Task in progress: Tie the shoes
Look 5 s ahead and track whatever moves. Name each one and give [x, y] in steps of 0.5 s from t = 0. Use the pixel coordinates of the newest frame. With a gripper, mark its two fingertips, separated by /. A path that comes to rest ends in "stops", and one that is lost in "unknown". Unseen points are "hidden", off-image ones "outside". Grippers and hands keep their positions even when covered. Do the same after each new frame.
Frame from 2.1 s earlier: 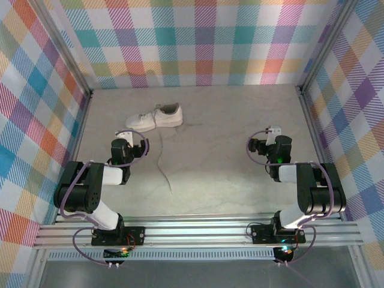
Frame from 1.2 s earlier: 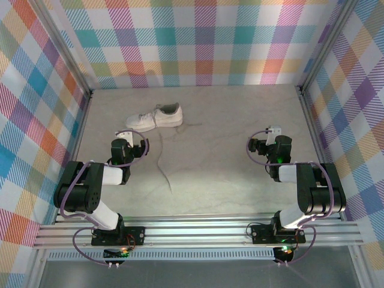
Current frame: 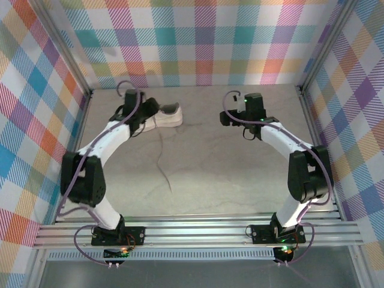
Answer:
white sneaker: [157, 118] [157, 118] [158, 118] [158, 118] [162, 118] [169, 124] [176, 133] [183, 142] [186, 146] stops
white shoelace: [160, 131] [160, 131] [160, 131] [160, 131] [162, 133] [167, 137] [173, 140] [179, 144] [182, 144] [182, 141] [182, 137]
robot's left gripper: [143, 112]/[154, 105] [155, 125]/[167, 116] [158, 122]/[169, 113] [158, 119]/[169, 108] [163, 118]/[163, 118] [173, 134]/[173, 134] [181, 147]/[181, 147] [165, 147]/[175, 148] [153, 171]/[162, 169] [152, 160]/[152, 160] [146, 108]/[146, 108]
robot's right gripper: [223, 116]/[239, 113] [210, 126]/[226, 123] [209, 131]/[224, 128] [208, 132]/[223, 129] [209, 133]/[224, 128] [210, 139]/[222, 135] [202, 145]/[214, 144] [211, 147]/[216, 147] [219, 144]/[219, 144] [208, 143]/[216, 142] [211, 142]/[212, 142]

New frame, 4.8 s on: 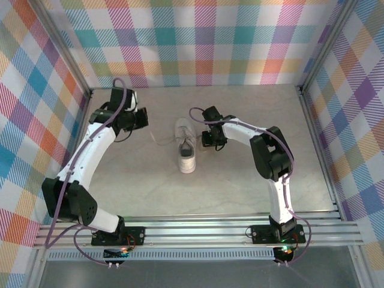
white shoelace: [182, 138] [182, 134] [191, 131] [193, 130] [190, 127] [187, 132] [187, 132] [186, 132] [185, 132] [183, 131] [180, 135]
robot's left gripper: [145, 121]/[145, 121] [154, 97]/[154, 97] [193, 108]/[193, 108] [189, 110]/[197, 108] [148, 120]/[155, 115] [142, 135]/[149, 130] [158, 122]/[164, 121] [171, 127]/[176, 128] [175, 129]/[175, 129] [167, 122]/[167, 122] [143, 136]/[143, 136]
robot's right gripper: [206, 144]/[213, 143] [213, 142]/[213, 142] [221, 137]/[221, 137] [225, 123]/[225, 123] [180, 100]/[180, 100] [164, 124]/[172, 114] [184, 115]/[195, 110] [187, 126]/[196, 124] [186, 130]/[193, 128] stops

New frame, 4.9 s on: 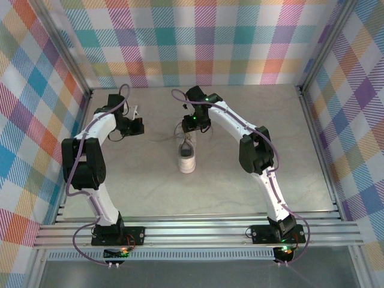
robot's left gripper: [144, 131]/[144, 131] [134, 139]/[142, 137] [149, 139]/[157, 140] [150, 136]/[157, 137] [152, 139]/[152, 139] [165, 145]/[165, 145] [173, 148]/[173, 148] [174, 143]/[174, 143] [177, 139]/[177, 139] [180, 138]/[180, 138] [180, 137]/[180, 137]
robot's right gripper: [187, 130]/[194, 128] [187, 129]/[195, 127] [189, 125]/[197, 123] [188, 127]/[196, 125] [184, 128]/[192, 124] [181, 127]/[188, 123] [186, 125]/[192, 123] [186, 129]/[192, 127] [183, 127]/[190, 127] [181, 129]/[189, 129] [179, 128]/[186, 130]

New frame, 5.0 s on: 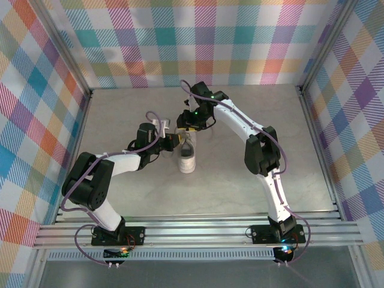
robot's left gripper: [180, 137]/[180, 137] [181, 137]/[181, 137] [181, 137]/[181, 137] [174, 134]/[180, 135] [174, 120]/[182, 122] [189, 123]/[192, 124] [186, 116]/[186, 116] [186, 115]/[186, 115] [179, 104]/[179, 104] [144, 99]/[144, 99] [116, 111]/[116, 111]
robot's right gripper: [179, 128]/[186, 130] [178, 130]/[185, 131] [181, 131]/[181, 131] [187, 125]/[187, 125] [192, 111]/[192, 111] [192, 113]/[192, 113] [208, 116]/[220, 115] [207, 131]/[218, 127] [225, 132]/[225, 132] [254, 114]/[254, 114] [267, 118]/[267, 118]

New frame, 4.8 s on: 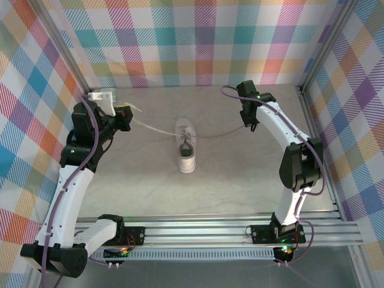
white shoelace: [187, 134] [186, 136] [184, 138] [182, 141] [181, 142] stops
robot's left gripper: [129, 107]/[129, 107] [108, 128]/[108, 128] [96, 145]/[96, 145] [100, 155]/[100, 155] [98, 157]/[98, 157] [105, 156]/[105, 156] [107, 153]/[107, 153] [110, 151]/[110, 151] [111, 152]/[111, 152] [108, 152]/[108, 152] [96, 155]/[96, 155]
robot's right gripper: [258, 118]/[258, 117] [270, 121]/[271, 121] [267, 129]/[267, 129] [272, 128]/[272, 128] [272, 119]/[272, 119] [198, 144]/[204, 136] [193, 142]/[198, 135] [193, 149]/[197, 142] [199, 149]/[199, 149] [204, 144]/[204, 144] [206, 142]/[206, 142]

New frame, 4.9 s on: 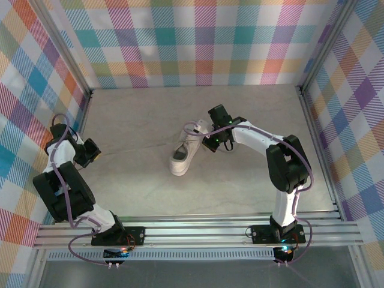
robot's left gripper: [98, 154]/[98, 154] [94, 159]/[94, 159] [97, 163]/[97, 163] [116, 173]/[124, 169] [148, 154]/[158, 156] [157, 159]/[165, 165] [161, 154]/[161, 154] [159, 132]/[159, 132] [160, 126]/[160, 126] [158, 126]/[159, 126] [158, 129]/[162, 132]
robot's right gripper: [206, 142]/[206, 142] [206, 143]/[206, 143] [203, 143]/[203, 143] [196, 139]/[196, 139] [197, 140]/[202, 135] [206, 143]/[212, 138] [205, 141]/[211, 136] [182, 138]/[187, 132] [170, 135]/[174, 129] [166, 131]/[166, 131] [170, 128]/[170, 128]

